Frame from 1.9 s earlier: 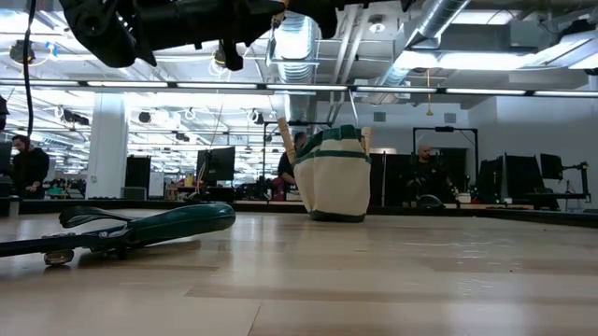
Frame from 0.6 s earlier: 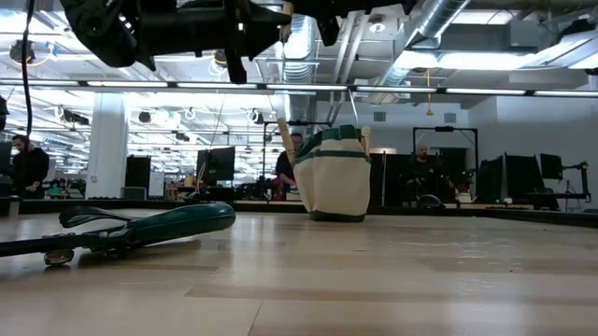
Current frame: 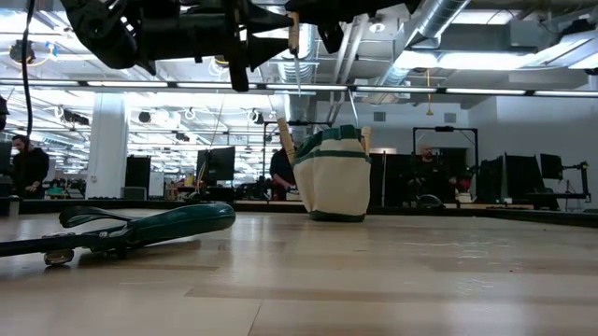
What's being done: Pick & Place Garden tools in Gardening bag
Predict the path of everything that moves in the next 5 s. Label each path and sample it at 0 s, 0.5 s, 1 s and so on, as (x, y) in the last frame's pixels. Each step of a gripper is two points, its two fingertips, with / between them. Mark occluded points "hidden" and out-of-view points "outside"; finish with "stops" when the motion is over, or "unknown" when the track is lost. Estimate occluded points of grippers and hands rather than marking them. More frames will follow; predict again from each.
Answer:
wooden-handled garden trowel: (295, 54) (295, 61) (295, 65) (293, 71) (281, 91) (303, 100) (293, 88) (295, 102) (297, 118) (300, 135) (300, 140)
robot's left gripper: (292, 39)/(293, 25) (295, 44)/(295, 30) (295, 38)/(295, 37) (294, 48)/(295, 48) (283, 69)/(283, 69) (303, 79)/(304, 79) (295, 65)/(295, 64) (295, 92)/(295, 91) (298, 96)/(298, 96) (304, 114)/(304, 113) (304, 129)/(307, 126)
robot's right gripper: (284, 8)/(284, 14) (274, 17)/(274, 23) (277, 21)/(277, 28) outside/(293, 29) outside outside outside stops

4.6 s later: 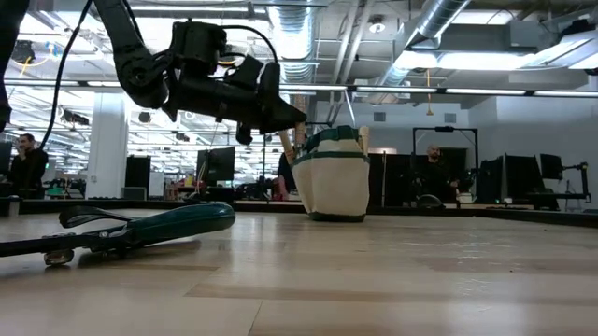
green-handled pruning shears: (118, 233) (118, 233) (118, 233) (118, 233) (118, 233) (118, 233) (118, 233) (121, 233) (129, 227) (180, 175) (305, 67)
robot's left gripper: (305, 119)/(305, 118) (305, 129)/(309, 125) (296, 111)/(304, 98) (251, 75)/(255, 50) (206, 148)/(220, 114) (180, 202)/(199, 176) (181, 194)/(200, 173) (169, 232)/(188, 218) (156, 257)/(159, 256) (263, 110)/(263, 110) (298, 39)/(298, 39)
robot's right gripper: outside outside outside outside outside/(412, 5) outside outside outside/(426, 1) outside/(427, 2) outside outside/(444, 6)

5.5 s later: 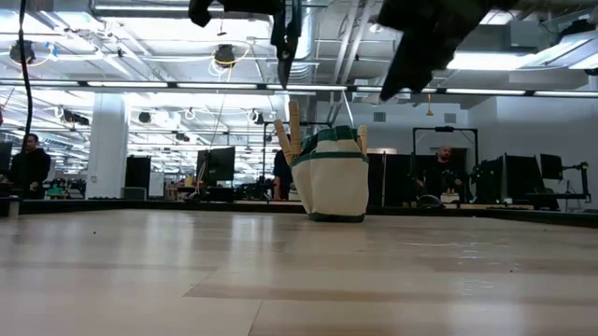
green-handled pruning shears: (287, 30) (281, 34) (281, 34) (281, 34) (282, 35) (286, 41) (327, 71) (327, 110) (331, 129) (330, 138) (331, 143)
robot's left gripper: (280, 7)/(280, 7) (274, 7)/(274, 7) (274, 9)/(274, 9) (274, 8)/(274, 8) (274, 10)/(274, 9) (277, 19)/(277, 19) (316, 39)/(316, 39) (318, 81)/(318, 81) (323, 105)/(323, 105) (320, 114)/(321, 113) (322, 117)/(324, 116)
robot's right gripper: (381, 93)/(381, 93) (348, 121)/(348, 121) (349, 108)/(349, 108) (344, 145)/(344, 145) (341, 132)/(341, 132) (343, 136)/(343, 136) stops

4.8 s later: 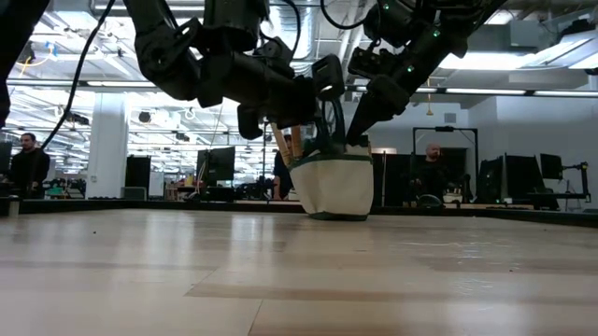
green-handled pruning shears: (330, 142) (334, 146) (339, 136) (338, 140) (337, 143) (339, 143) (343, 146) (339, 140) (340, 131) (342, 131) (333, 135)
robot's left gripper: (319, 116)/(320, 116) (321, 121)/(329, 117) (325, 98)/(340, 89) (323, 118)/(342, 109) (325, 129)/(343, 122) (324, 132)/(342, 125) (326, 105)/(342, 94) (301, 52)/(313, 37) (296, 44)/(307, 29) (297, 39)/(307, 24) (297, 33)/(306, 16)
robot's right gripper: (346, 139)/(346, 139) (346, 139)/(346, 139) (349, 109)/(349, 109) (361, 77)/(363, 82) (354, 82)/(354, 87) (335, 105)/(338, 107) (338, 108)/(338, 108) (333, 98)/(333, 100) (342, 94)/(341, 96) (337, 80)/(335, 82) (337, 83)/(335, 86)

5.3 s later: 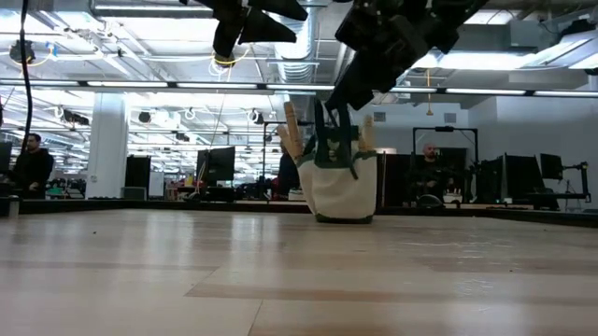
wooden-handled garden trowel: (298, 147) (296, 148) (294, 149) (292, 150) (295, 156) (291, 156) (287, 156) (291, 158) (295, 161) (309, 164) (317, 165)
green-handled pruning shears: (333, 149) (330, 147) (326, 146) (323, 144) (323, 147) (318, 148) (317, 150) (319, 157) (321, 163) (324, 167) (326, 167)
cream and green gardening bag: (337, 177) (336, 177) (334, 177) (333, 177) (333, 177) (329, 177) (327, 178) (329, 179) (330, 180) (341, 182) (349, 183)
robot's left gripper: (297, 34)/(306, 18) (296, 37)/(305, 22) (294, 40)/(303, 25) (294, 41)/(303, 26) (294, 41)/(303, 26) (291, 47)/(301, 32) (290, 51)/(299, 37) (288, 53)/(297, 40) (288, 54)/(297, 39) (287, 47)/(296, 32) outside
robot's right gripper: (329, 104)/(327, 106) (328, 98)/(327, 99) (319, 99)/(317, 101) (318, 92)/(317, 95) (320, 108)/(318, 110) (311, 93)/(310, 96) (312, 107)/(311, 109) (309, 133)/(308, 135) (322, 143)/(321, 145) (325, 155)/(325, 159) (319, 118)/(319, 127)

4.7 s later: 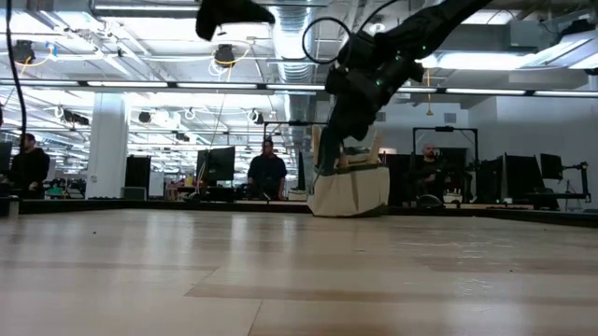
robot's left gripper: (277, 20)/(285, 3) outside outside outside (146, 21)/(146, 21) (156, 83)/(156, 83) (142, 49)/(142, 49) (136, 43)/(136, 43) stops
robot's right gripper: (324, 144)/(324, 150) (317, 99)/(317, 108) outside/(375, 10) (449, 11)/(447, 18) (483, 38)/(482, 44) (460, 61)/(458, 67) (466, 79)/(465, 81) (462, 83)/(460, 88) stops

